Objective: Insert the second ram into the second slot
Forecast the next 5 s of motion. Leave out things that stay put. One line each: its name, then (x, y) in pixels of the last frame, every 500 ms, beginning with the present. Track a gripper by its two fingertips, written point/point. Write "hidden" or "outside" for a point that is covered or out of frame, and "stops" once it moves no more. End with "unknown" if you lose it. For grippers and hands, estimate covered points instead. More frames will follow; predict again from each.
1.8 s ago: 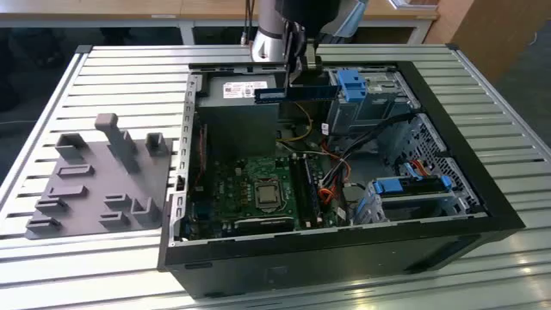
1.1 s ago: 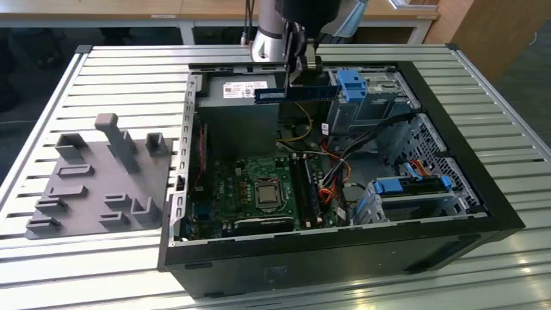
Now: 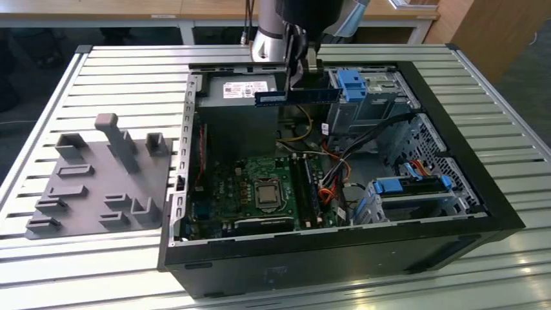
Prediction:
blue RAM stick: (297, 97) (298, 100) (299, 102) (300, 104) (300, 107) (301, 110) (301, 111) (301, 112) (301, 113) stops
gripper: (293, 97)/(293, 98) (294, 99)/(294, 101) (294, 101)/(295, 103) (295, 104)/(295, 106) (296, 108)/(296, 110) (296, 110)/(296, 112) stops

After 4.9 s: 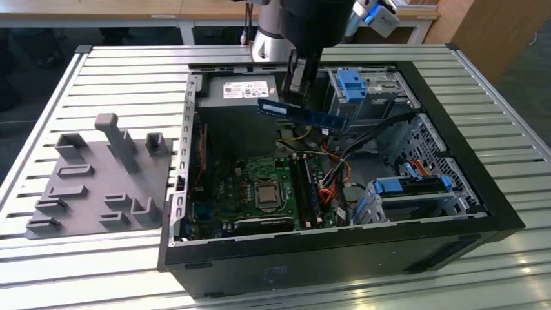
blue RAM stick: (302, 115) (303, 119) (304, 122) (304, 124) (304, 126) (304, 128) (304, 130) (304, 132) (304, 134) (304, 137) (303, 139)
gripper: (297, 113)/(296, 115) (297, 116)/(297, 118) (298, 121)/(298, 122) (299, 122)/(298, 124) (299, 123)/(298, 125) (299, 124)/(298, 126) (299, 126)/(297, 127) (299, 127)/(297, 129) stops

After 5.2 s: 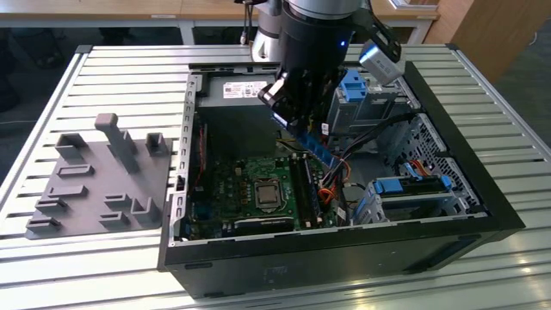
blue RAM stick: (303, 139) (303, 141) (303, 144) (302, 146) (302, 148) (301, 151) (300, 153) (298, 155) (297, 157) (298, 161) (300, 165)
gripper: (299, 132)/(297, 133) (299, 133)/(297, 134) (299, 134)/(296, 135) (298, 136)/(296, 136) (298, 137)/(295, 138) (297, 138)/(295, 139) (297, 140)/(295, 140) (297, 141)/(294, 141) (296, 143)/(294, 143) (297, 145)/(294, 145) (299, 149)/(296, 149)

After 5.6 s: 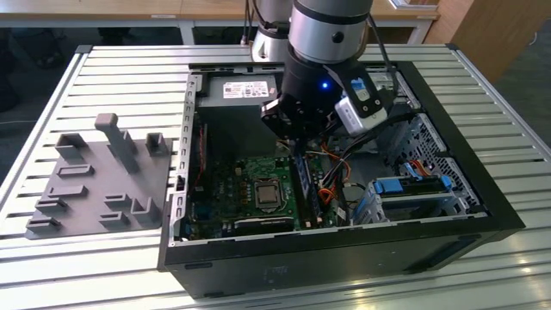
blue RAM stick: (301, 170) (302, 172) (303, 175) (305, 177) (306, 180) (306, 180) stops
gripper: (300, 153)/(298, 153) (302, 156)/(299, 156) (303, 159)/(301, 159) (304, 162)/(302, 162) (304, 164)/(302, 163) stops

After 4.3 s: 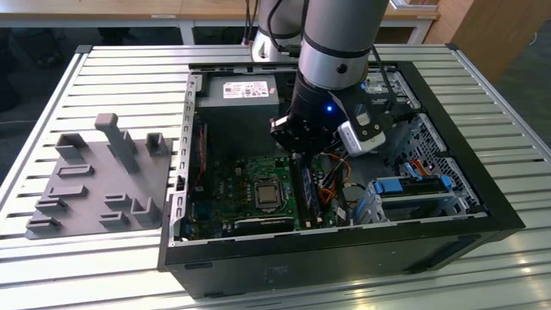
gripper: (306, 165)/(304, 165) (306, 166)/(304, 166) (306, 168)/(303, 168) (306, 170)/(304, 170) (306, 171)/(304, 171) (306, 172)/(304, 172) (306, 174)/(304, 174) (305, 175)/(303, 175) stops

